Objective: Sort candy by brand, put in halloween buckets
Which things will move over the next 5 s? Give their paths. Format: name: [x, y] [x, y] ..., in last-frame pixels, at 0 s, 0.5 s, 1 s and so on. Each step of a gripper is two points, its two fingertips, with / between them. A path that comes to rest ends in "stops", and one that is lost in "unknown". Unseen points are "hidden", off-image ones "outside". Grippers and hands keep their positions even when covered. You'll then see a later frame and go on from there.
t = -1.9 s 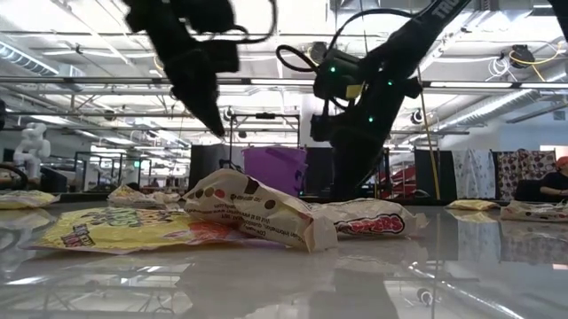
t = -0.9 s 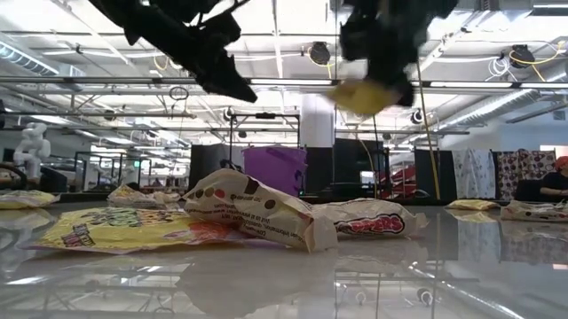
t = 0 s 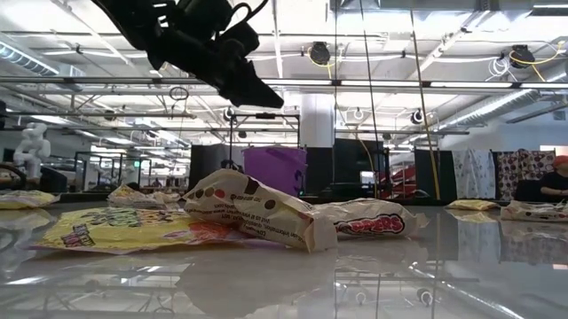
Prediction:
robot's left gripper: [282, 104]/[281, 102] [282, 103]/[282, 102] [281, 105]/[281, 103] [280, 106]/[281, 104] [283, 102]/[284, 97] [290, 86]/[292, 79] [292, 82]/[295, 74] [287, 68]/[289, 60] [265, 87]/[266, 81] stops
robot's right gripper: outside outside outside [455, 82]/[465, 86] [446, 172]/[456, 172] [459, 213]/[467, 211] [454, 212]/[454, 211] [422, 169]/[422, 169] outside outside outside

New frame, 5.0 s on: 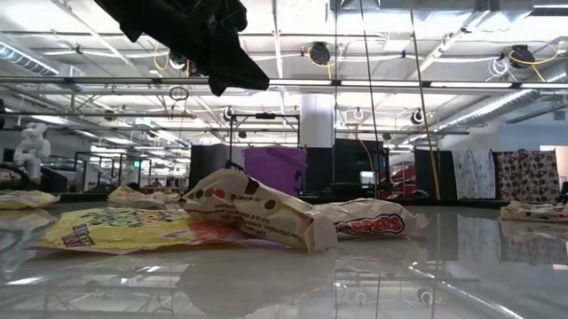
yellow candy packet: [24, 199] [24, 199] [24, 199] [24, 199] [24, 199] [23, 199] [20, 198] [77, 195] [160, 140] [229, 85] [243, 78]
robot's left gripper: [267, 86]/[267, 82] [258, 100]/[259, 97] [171, 134]/[171, 132] [42, 170]/[38, 171] [46, 186]/[43, 188] [47, 194]/[40, 198] [40, 208]/[35, 211] [96, 198]/[96, 198] [200, 109]/[200, 109] [235, 63]/[235, 63] [248, 53]/[248, 53]
robot's right gripper: outside outside outside/[327, 17] [280, 32]/[283, 51] [290, 40]/[293, 58] [301, 47]/[303, 66] [298, 54]/[300, 71] [297, 56]/[299, 73] [282, 55]/[281, 68] [259, 51]/[256, 53] [259, 56]/[256, 57]

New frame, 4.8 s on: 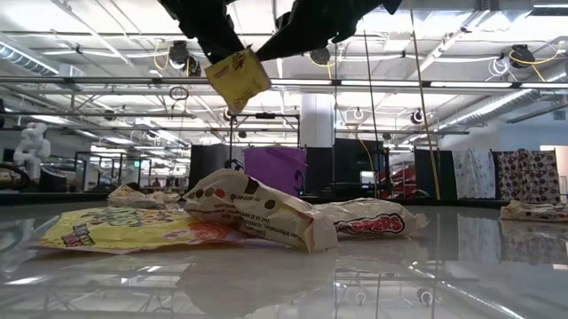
yellow candy packet: [238, 80] [251, 75] [305, 82] [500, 20] hidden hidden hidden hidden hidden hidden hidden
yellow candy packet: [127, 194] [127, 194] [127, 194] [127, 194] [127, 194] [127, 195] [127, 196] [129, 189] [132, 179] [171, 134] [234, 68]
robot's left gripper: [244, 56]/[244, 56] [253, 49]/[253, 48] [233, 83]/[230, 71] [171, 131]/[172, 132] [132, 152]/[138, 155] [121, 180]/[128, 185] [120, 198]/[126, 203] [125, 202]/[125, 202] [127, 188]/[127, 188] [195, 114]/[195, 114] outside
robot's right gripper: [259, 55]/[256, 57] [261, 60]/[260, 60] [288, 64]/[288, 64] outside outside outside outside outside outside [370, 9]/[376, 15] outside

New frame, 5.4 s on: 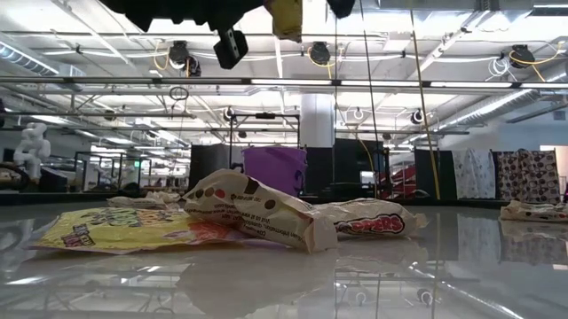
yellow candy packet: [285, 14] [288, 12] [299, 14] [368, 21] hidden hidden hidden hidden hidden hidden hidden
robot's left gripper: outside outside outside [271, 39]/[268, 15] [272, 59]/[272, 42] [271, 58]/[270, 42] [268, 69]/[268, 54] [264, 82]/[265, 68] [260, 83]/[262, 66] [213, 108]/[211, 90] [145, 143]/[137, 131]
robot's right gripper: outside outside/[287, 9] [292, 1]/[292, 2] [399, 3]/[399, 3] outside outside outside outside outside outside [176, 31]/[177, 43]

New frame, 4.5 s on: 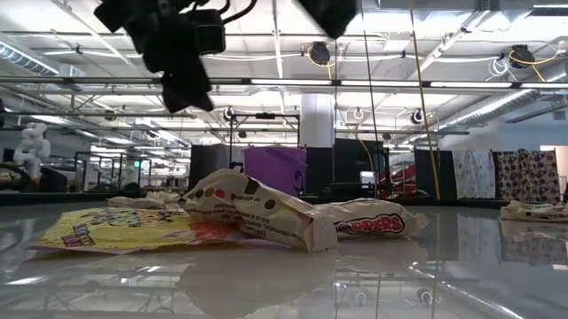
yellow Sour Patch Kids packet: [149, 229] [149, 229] [149, 229] [149, 229] [159, 223] [184, 216] [254, 135] [348, 5] hidden hidden hidden
beige Whoppers packet: [260, 211] [260, 211] [260, 211] [260, 211] [266, 212] [279, 215] [284, 218] stops
beige Whoppers packet: [362, 219] [362, 219] [362, 219] [362, 219] [363, 219] [364, 219] [369, 219] [375, 220] stops
robot's left gripper: [213, 108]/[211, 90] [145, 143]/[137, 131] [156, 146]/[149, 140] [158, 145]/[151, 139] [159, 145]/[153, 138] [163, 145]/[157, 139] [175, 141]/[170, 136] [201, 129]/[198, 124] [257, 84]/[261, 73] [266, 71]/[273, 57] [265, 74]/[273, 58]
robot's right gripper: outside [176, 31]/[177, 43] [173, 89]/[174, 98] [176, 147]/[179, 154] [193, 204]/[197, 209] [209, 224]/[209, 224] [255, 139]/[255, 140] [337, 6]/[337, 6] outside outside outside

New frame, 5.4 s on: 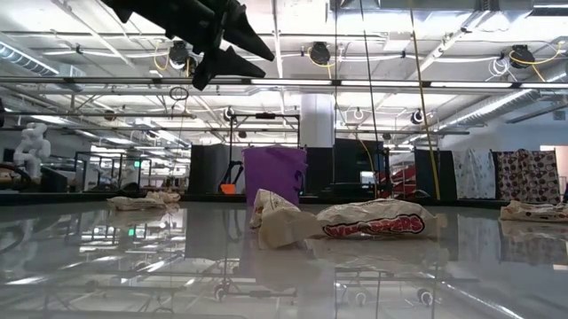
robot's left gripper: [265, 74]/[273, 57] [250, 95]/[257, 82] [237, 68]/[241, 57] [209, 77]/[213, 68] [198, 87]/[200, 79] [182, 96]/[183, 89] [184, 96]/[185, 90] [185, 96]/[188, 90] [200, 84]/[205, 77] stops
robot's right gripper: outside outside outside [518, 7]/[507, 28] outside/[351, 3] [354, 93]/[363, 102] [475, 140]/[477, 139] [540, 171]/[529, 171] outside/[559, 214] [537, 206]/[536, 206] [416, 149]/[416, 149]

